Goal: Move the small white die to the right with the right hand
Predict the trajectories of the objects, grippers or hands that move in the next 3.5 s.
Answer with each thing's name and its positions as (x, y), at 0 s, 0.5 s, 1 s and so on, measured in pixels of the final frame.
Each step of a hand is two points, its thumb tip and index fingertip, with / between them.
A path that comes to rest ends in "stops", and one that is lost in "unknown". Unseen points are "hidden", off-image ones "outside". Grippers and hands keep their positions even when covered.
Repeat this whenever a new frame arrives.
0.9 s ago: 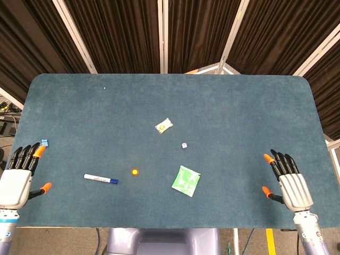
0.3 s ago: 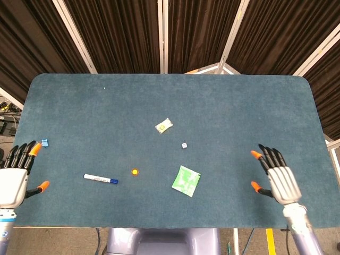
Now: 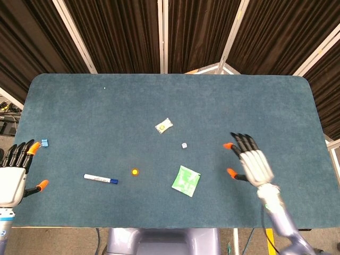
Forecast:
small white die: (184, 146) (184, 146) (184, 146) (184, 146) (183, 146) (183, 143) (212, 140) (218, 147)
right robot hand: (228, 169)/(224, 146) (192, 158)/(188, 140) (184, 151)/(181, 138) (185, 150)/(183, 140) (184, 149)/(183, 142) (183, 146)/(183, 141) (212, 142)/(212, 137) (228, 145)/(226, 131)

